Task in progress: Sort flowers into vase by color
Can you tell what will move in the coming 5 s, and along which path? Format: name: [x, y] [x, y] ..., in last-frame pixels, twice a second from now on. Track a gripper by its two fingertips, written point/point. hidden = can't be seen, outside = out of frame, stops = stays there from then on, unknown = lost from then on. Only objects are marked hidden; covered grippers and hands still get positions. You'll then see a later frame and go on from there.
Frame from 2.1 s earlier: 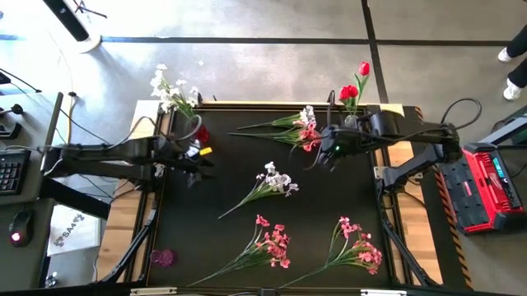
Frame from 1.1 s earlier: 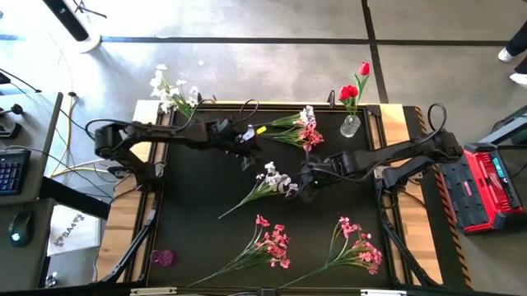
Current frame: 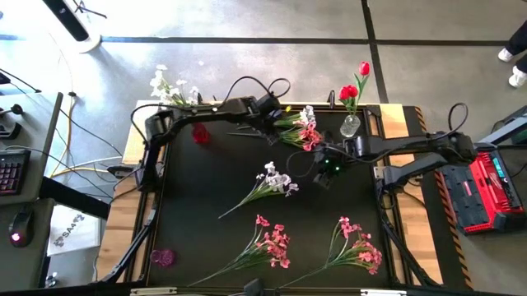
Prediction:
white flower bunch: [290, 120] [290, 120] [290, 120] [290, 120] [290, 120] [290, 120] [290, 120] [298, 108] [309, 93] [319, 79] [329, 83]
left gripper: [273, 141]/[281, 132] [264, 132]/[273, 125] [259, 135]/[268, 129] [251, 134]/[260, 127] [248, 135]/[254, 127] [249, 134]/[254, 127] [250, 132]/[254, 128] [254, 128]/[258, 124] [260, 123]/[263, 119] [265, 118]/[267, 114] [272, 123]/[274, 120]
right gripper: [315, 181]/[314, 173] [317, 179]/[315, 171] [317, 179]/[314, 172] [316, 181]/[314, 174] [316, 182]/[314, 174] [316, 181]/[314, 174] [316, 181]/[314, 174] [312, 165]/[311, 157] [306, 145]/[307, 136] [301, 126]/[303, 116] [301, 118]/[302, 111]

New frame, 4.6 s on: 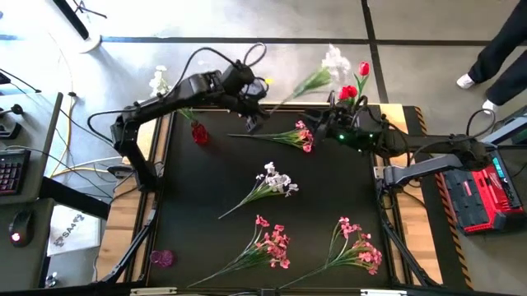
white flower bunch: [321, 76] [330, 85] [327, 98] [321, 103] [321, 107] [319, 106] [315, 88] [291, 94] [267, 101] [229, 100] [180, 93]
left gripper: [266, 117]/[268, 113] [273, 124]/[275, 121] [276, 133]/[280, 126] [285, 139]/[288, 130] [292, 141]/[295, 135] [292, 136]/[294, 133] [289, 118]/[291, 115] [270, 124]/[271, 121] [251, 129]/[252, 126] [225, 127]/[225, 124] [195, 120]/[193, 117]
right gripper: [300, 122]/[302, 112] [301, 118]/[302, 111] [298, 123]/[299, 120] [296, 132]/[297, 129] [297, 138]/[298, 132] [311, 134]/[312, 123] [324, 126]/[327, 119] [321, 127]/[323, 119] [317, 128]/[319, 119] stops

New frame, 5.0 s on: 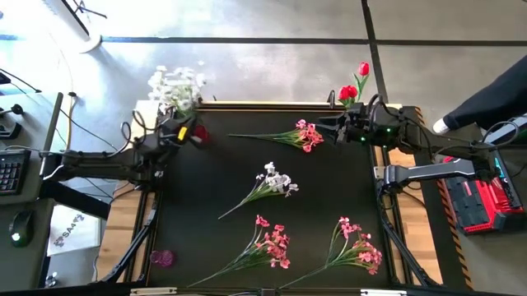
white flower bunch: [180, 93] [175, 92] [170, 91] [183, 102] [175, 103] [172, 107] [169, 111] [173, 117] [174, 116] [171, 111] [171, 111]
left gripper: [195, 120]/[193, 117] [188, 117]/[185, 115] [181, 114]/[178, 113] [193, 121]/[189, 118] [192, 123]/[187, 118] [191, 136]/[188, 128] [191, 150]/[188, 138] [200, 174]/[200, 162] [217, 197]/[220, 186] [239, 205]/[242, 198] [248, 203]/[249, 200]
right gripper: [315, 127]/[318, 118] [313, 128]/[315, 120] [310, 129]/[313, 121] [310, 129]/[313, 121] [310, 129]/[313, 121] [313, 146]/[314, 137] [316, 163]/[315, 154] [314, 179]/[312, 169] [313, 192]/[310, 183] [318, 202]/[314, 193] [324, 209]/[320, 201]

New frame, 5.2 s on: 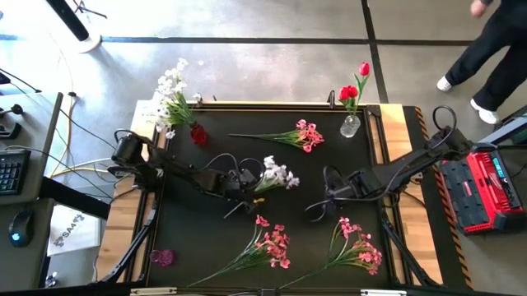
white flower bunch: [270, 181] [249, 123] [231, 75] [213, 69] [245, 98] [255, 117] [260, 124] [263, 127] [263, 132] [262, 134] [258, 131]
left gripper: [247, 203]/[247, 200] [245, 162]/[244, 159] [232, 97]/[229, 95] [219, 94]/[216, 92] [244, 123]/[242, 119] [251, 142]/[250, 139] [257, 149]/[256, 145] [263, 154]/[262, 145] [270, 158]/[268, 146] [274, 155]/[272, 147] [267, 150]/[266, 147]
right gripper: [327, 211]/[322, 203] [326, 213]/[321, 205] [325, 214]/[320, 206] [315, 205]/[312, 195] [281, 132]/[282, 123] [263, 137]/[265, 127] [257, 143]/[259, 134] [262, 142]/[262, 138] [263, 145]/[264, 141] [263, 148]/[263, 142] [265, 145]/[266, 135]

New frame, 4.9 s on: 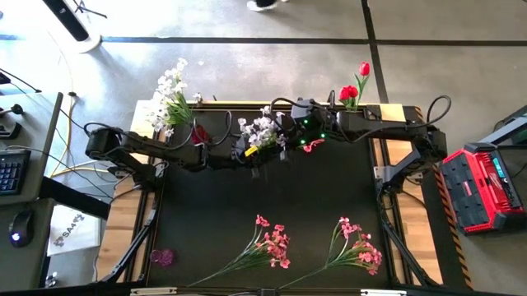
white flower bunch: [171, 111] [171, 111] [168, 108] [166, 108] [164, 108] [164, 109] [170, 107] [179, 104] [182, 103] stops
white flower bunch: [263, 134] [239, 118] [194, 93] [189, 93] [184, 94] [182, 92] [187, 93] [199, 96] [209, 99] [219, 109] [216, 108]
white flower bunch: [178, 90] [178, 90] [178, 89] [179, 88] [180, 87] [180, 86] [191, 86] [206, 88] [208, 88] [220, 93] [219, 93]
red glass vase: [198, 134] [198, 134] [198, 134] [198, 134] [198, 134] [198, 134] [206, 133] [212, 133] [214, 133] stops
left gripper: [273, 152]/[272, 149] [246, 141]/[245, 137] [204, 116]/[201, 113] [199, 114]/[196, 112] [194, 113]/[190, 110] [191, 111]/[188, 108] [198, 112]/[195, 110] [205, 113]/[201, 111] [211, 116]/[207, 112] [221, 129]/[215, 117] [220, 134]/[214, 121]
right gripper: [263, 149]/[263, 139] [277, 128]/[279, 118] [287, 117]/[291, 106] [287, 115]/[292, 105] [288, 112]/[293, 103] [288, 112]/[293, 103] [288, 112]/[292, 103] [287, 113]/[292, 104] [287, 115]/[292, 106] [297, 133]/[299, 123] [297, 158]/[297, 148]

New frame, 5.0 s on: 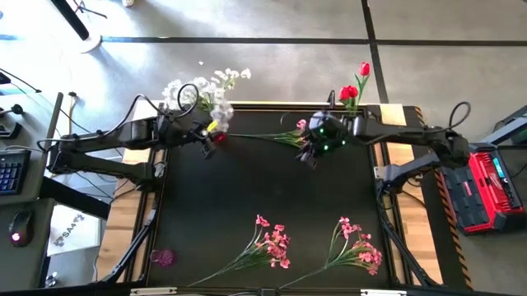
left gripper: [220, 134]/[214, 121] [213, 132]/[207, 120] [227, 142]/[222, 129] [240, 151]/[238, 137] [254, 174]/[256, 161] [236, 233]/[242, 223] [199, 265]/[210, 258] [165, 272]/[178, 267] [153, 271]/[167, 267] [149, 268]/[163, 264] [149, 267]/[163, 263]
right gripper: [297, 158]/[297, 148] [296, 172]/[296, 163] [301, 174]/[301, 165] [306, 176]/[305, 167] [311, 184]/[310, 175] [310, 194]/[308, 185] [312, 206]/[308, 198] [305, 222]/[299, 214] [300, 234]/[294, 226] stops

